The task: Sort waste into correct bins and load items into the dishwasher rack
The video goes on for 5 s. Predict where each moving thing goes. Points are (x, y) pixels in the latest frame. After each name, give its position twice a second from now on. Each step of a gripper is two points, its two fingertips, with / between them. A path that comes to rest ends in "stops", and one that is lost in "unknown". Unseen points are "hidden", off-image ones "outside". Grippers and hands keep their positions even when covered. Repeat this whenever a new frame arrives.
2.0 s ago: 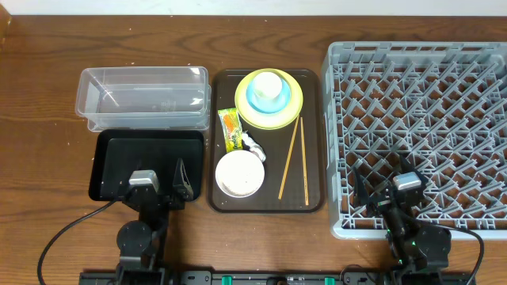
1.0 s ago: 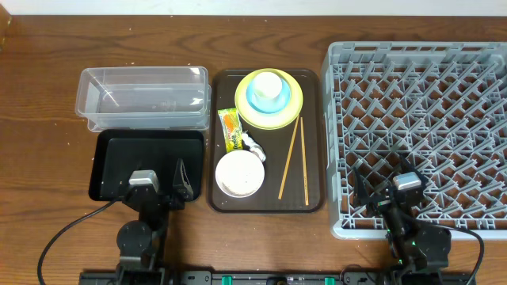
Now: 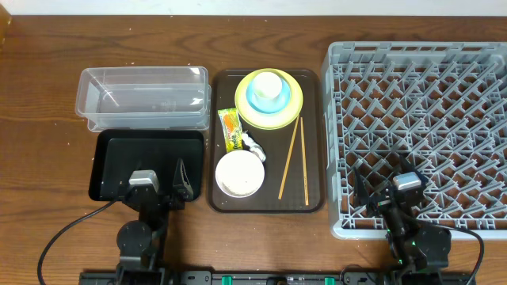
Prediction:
crumpled white tissue: (253, 146) (253, 146) (253, 146) (253, 146) (253, 146) (253, 146) (253, 146) (253, 146) (253, 146) (253, 146) (253, 128)
robot's left gripper: (140, 163)/(178, 160) (140, 163)/(179, 160) (150, 167)/(187, 165) (165, 156)/(205, 150) (219, 142)/(223, 141) (227, 131)/(243, 131) (226, 129)/(244, 128) (239, 136)/(257, 136) (240, 141)/(255, 141) (247, 132)/(249, 132) (219, 87)/(220, 87)

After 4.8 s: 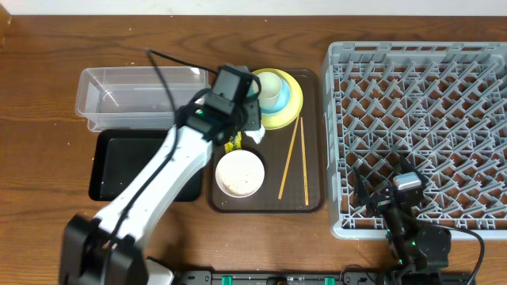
crumpled white tissue: (253, 128) hidden hidden (147, 99) stops
robot's left gripper: (243, 107)/(244, 106) (170, 67)/(171, 66) (136, 85)/(151, 77) (157, 93)/(177, 83) (204, 137)/(226, 133) (215, 133)/(235, 130) (219, 132)/(239, 129) (225, 136)/(244, 135) (229, 135)/(238, 134) (233, 117)/(234, 117) (196, 85)/(197, 85)

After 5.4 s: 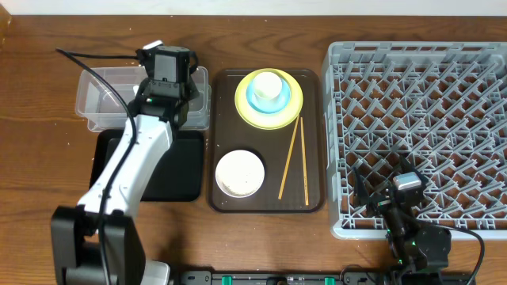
robot's left gripper: (167, 81)/(168, 80) (158, 85)/(175, 77) (187, 113)/(205, 107) (223, 166)/(241, 165) (261, 181)/(279, 186) (260, 182)/(278, 188) (258, 179)/(274, 184) (261, 175)/(273, 179) (261, 175)/(274, 178) (256, 179)/(268, 182) (260, 178)/(266, 179)

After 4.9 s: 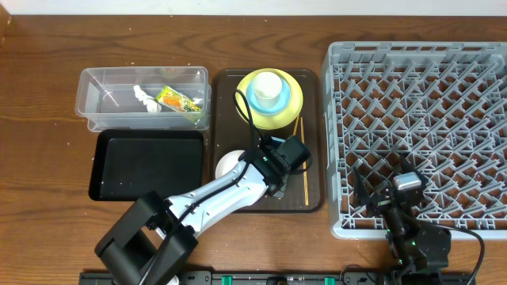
white bowl: (239, 173) (240, 173) (240, 170) (223, 164) (180, 155) (156, 146) (158, 138) (158, 134) (152, 139) (150, 143) (151, 145)
leftover rice: hidden hidden hidden hidden hidden (155, 153) (154, 153) (151, 165) stops
robot's left gripper: (260, 178)/(266, 179) (262, 178)/(263, 178) (261, 179)/(262, 179) (253, 166)/(253, 166) (198, 141)/(199, 141) (159, 136)/(159, 135) (153, 125)/(153, 125) (150, 123)/(150, 122) (137, 129)/(137, 129) stops

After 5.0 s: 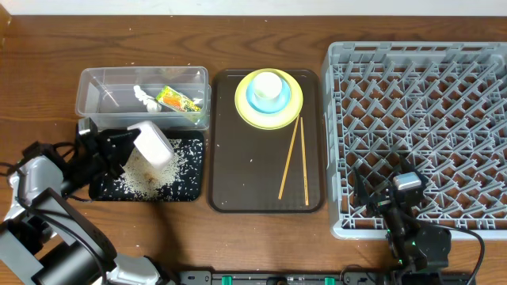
white bowl: (151, 145) (153, 140) (179, 139) (218, 157) (227, 161) (236, 166) (240, 168) stops
robot's left gripper: (139, 132)/(139, 131) (139, 129)/(139, 129) (182, 123)/(183, 123) (242, 158)/(243, 159) (260, 168)/(261, 169) (249, 163)/(263, 166) (178, 121)/(206, 116) (127, 137)/(156, 123) (127, 141)/(162, 124) stops
robot's right gripper: (355, 168)/(397, 158) (355, 168)/(397, 158) (355, 168)/(397, 158) (355, 168)/(397, 158) (355, 168)/(397, 158) (355, 168)/(397, 158) (355, 168)/(397, 158) (352, 173)/(388, 169) (345, 134)/(381, 134) (279, 144)/(287, 145) (278, 162)/(280, 162)

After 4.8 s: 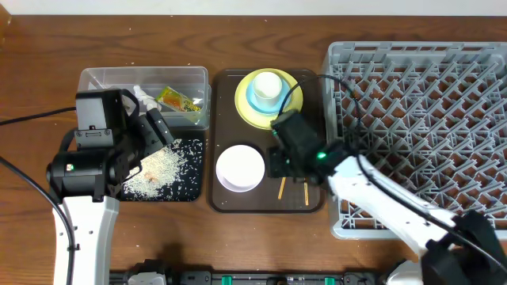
wooden chopstick: (288, 158) (288, 158) (289, 158) (289, 158) (289, 154) (274, 167) (274, 168) (274, 168) (279, 167) (294, 161) (335, 136)
yellow plate: (269, 99) (269, 99) (269, 99) (269, 99) (266, 98) (253, 99) stops
small blue bowl: (269, 94) (269, 94) (269, 94) (269, 94) (265, 94) (252, 94) stops
white cup: (267, 87) (267, 87) (267, 87) (267, 87) (265, 87) (250, 88) stops
robot's right gripper: (270, 161)/(276, 161) (285, 160)/(287, 161) (289, 160)/(292, 161) (289, 161)/(292, 161) (290, 155)/(290, 155) (318, 140)/(318, 140) (289, 145)/(298, 146) (273, 163)/(281, 165) (282, 161)/(282, 161) (288, 152)/(288, 152) (337, 131)/(337, 131)

